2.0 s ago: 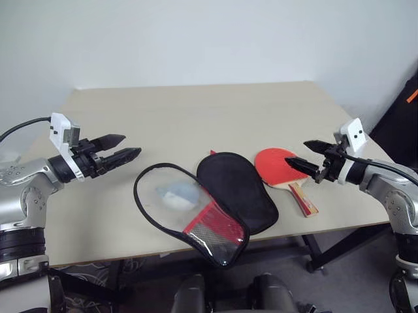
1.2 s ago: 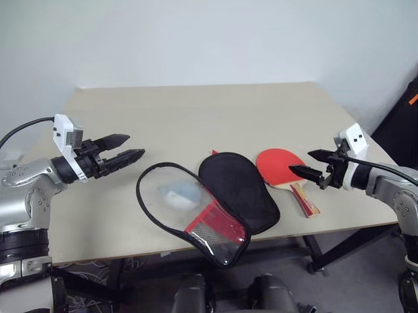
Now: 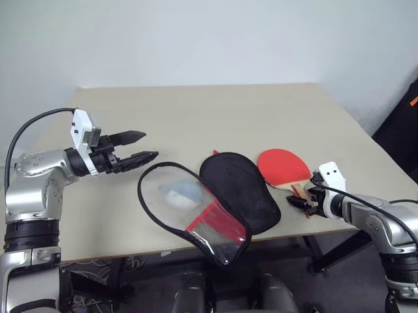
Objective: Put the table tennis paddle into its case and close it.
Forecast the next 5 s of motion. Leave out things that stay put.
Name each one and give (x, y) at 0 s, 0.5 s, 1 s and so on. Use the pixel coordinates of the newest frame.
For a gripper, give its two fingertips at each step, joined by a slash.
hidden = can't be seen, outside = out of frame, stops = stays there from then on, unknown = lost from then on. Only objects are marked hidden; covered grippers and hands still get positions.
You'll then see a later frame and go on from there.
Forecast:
red table tennis paddle: (286, 177) (288, 175) (269, 172) (243, 176) (234, 181) (234, 184) (235, 184) (235, 184) (241, 184) stops
red and black paddle case: (209, 204) (209, 204) (208, 204) (207, 205) (206, 205) (206, 205) (207, 204) (208, 204) (229, 195) (242, 190) (243, 190)
left gripper: (159, 153)/(146, 134) (159, 151)/(147, 132) (163, 151)/(150, 132) (165, 151)/(152, 132) (166, 151)/(153, 132) (165, 151)/(153, 132) (155, 159)/(145, 142) (145, 169)/(141, 164) (183, 169)/(181, 166) (223, 166)/(221, 163) (241, 200)/(233, 193)
right gripper: (287, 198)/(307, 189) (294, 193)/(303, 190) (276, 190)/(284, 187) (255, 195)/(262, 190) (246, 199)/(254, 193) (244, 201)/(254, 192) (273, 170)/(289, 157) (293, 170)/(311, 155) (292, 167)/(309, 152) (289, 163)/(307, 150) (283, 165)/(302, 153)

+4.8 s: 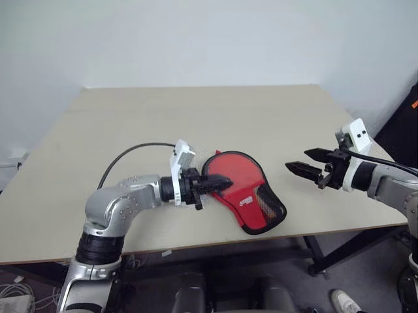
red table tennis paddle: (242, 185) (242, 185) (242, 185) (246, 185) (249, 185) (247, 185) (243, 185) (243, 200) (244, 214) (241, 216) (239, 215)
red and black paddle case: (243, 190) (243, 190) (243, 190) (247, 190) (251, 190) (249, 189) (244, 190) (243, 209) (242, 225) (240, 226) (239, 226)
blue and white plush zipper charm: (185, 194) (185, 192) (185, 192) (191, 192) (195, 189) (192, 187) (186, 187) (183, 187) (183, 188) (182, 189) (180, 190)
left gripper: (233, 183)/(231, 180) (253, 225)/(237, 213) (252, 233)/(237, 224) (260, 228)/(251, 222) (268, 214)/(263, 211) (262, 204)/(258, 201) (246, 207)/(243, 204) (233, 231)/(231, 228) (228, 251)/(226, 246) (227, 252)/(216, 237) (212, 225)/(195, 205)
right gripper: (285, 164)/(304, 152) (280, 166)/(298, 155) (276, 168)/(295, 157) (272, 169)/(290, 157) (268, 166)/(286, 155) (266, 160)/(285, 148) (264, 156)/(283, 145) (259, 155)/(277, 144) (254, 156)/(273, 145) (252, 159)/(270, 147) (245, 163)/(259, 154)

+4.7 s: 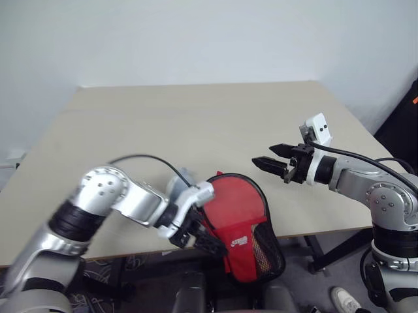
blue and white plush zipper charm: (181, 189) (180, 191) (178, 192) (179, 194) (182, 198) (183, 198) (180, 186) (184, 184) (188, 182) (189, 181) (168, 192)
left gripper: (227, 252)/(210, 228) (201, 207)/(185, 190) (176, 162)/(159, 152) (184, 178)/(168, 170) (194, 192)/(178, 185) (196, 193)/(179, 186) (189, 179)/(184, 177) (193, 177)/(188, 174) (197, 176)/(191, 172) (198, 177)/(191, 172) (179, 191)/(172, 183)
right gripper: (251, 160)/(269, 147) (241, 166)/(252, 158) (231, 171)/(236, 169) (222, 186)/(226, 183) (218, 194)/(221, 192) (218, 194)/(221, 192) (218, 194)/(221, 192) (217, 195)/(221, 192) (217, 195)/(220, 192) (216, 195)/(219, 192) (213, 195)/(216, 192)

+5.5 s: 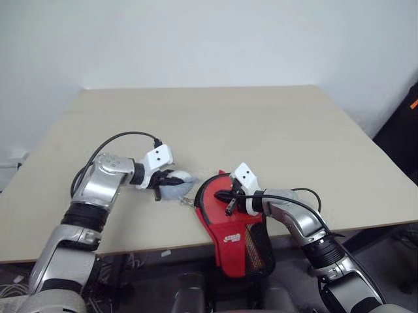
blue and white plush zipper charm: (176, 185) (187, 168) (208, 151) (243, 157) (247, 171) (243, 179) (236, 183) (236, 182) (234, 181) (230, 164) (231, 161)
left gripper: (185, 181)/(180, 173) (195, 164)/(189, 158) (215, 145)/(210, 140) (252, 156)/(246, 151) (256, 176)/(251, 160) (259, 179)/(255, 152) (240, 145)/(237, 142) (207, 169)/(205, 166) (213, 190)/(210, 187) (231, 189)/(229, 186) (235, 196)/(233, 194)
right gripper: (214, 195)/(217, 192) (214, 195)/(217, 192) (212, 195)/(216, 192) (216, 196)/(219, 193) (238, 202)/(241, 199) (248, 201)/(250, 198) (248, 186)/(256, 165) (230, 191)/(240, 170) (233, 181)/(239, 173) (229, 164)/(234, 157) (230, 160)/(236, 154)

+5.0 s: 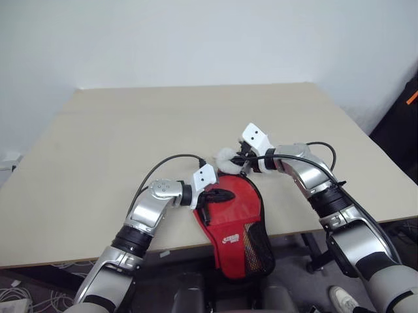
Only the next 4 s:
red table tennis paddle: (234, 213) (235, 212) (238, 212) (238, 212) (241, 212) stops
red and black paddle case: (234, 224) (236, 224) (238, 224) (238, 224) stops
blue and white plush zipper charm: (231, 161) (251, 172) (275, 185) (294, 203) (300, 234) (307, 268) (312, 291) (310, 295) hidden
left gripper: (235, 196)/(233, 194) (235, 196)/(233, 193) (234, 196)/(232, 193) (233, 195)/(231, 192) (234, 195)/(232, 192) (233, 194)/(231, 191) (232, 193)/(230, 190) (227, 189)/(224, 180) (220, 186)/(215, 166)
right gripper: (230, 160)/(236, 154) (251, 171)/(257, 164) (276, 184)/(282, 176) (295, 203)/(302, 193) (303, 234)/(308, 221) (314, 269)/(316, 251) (322, 293)/(320, 271) (308, 265)/(306, 238) (289, 215)/(291, 185)

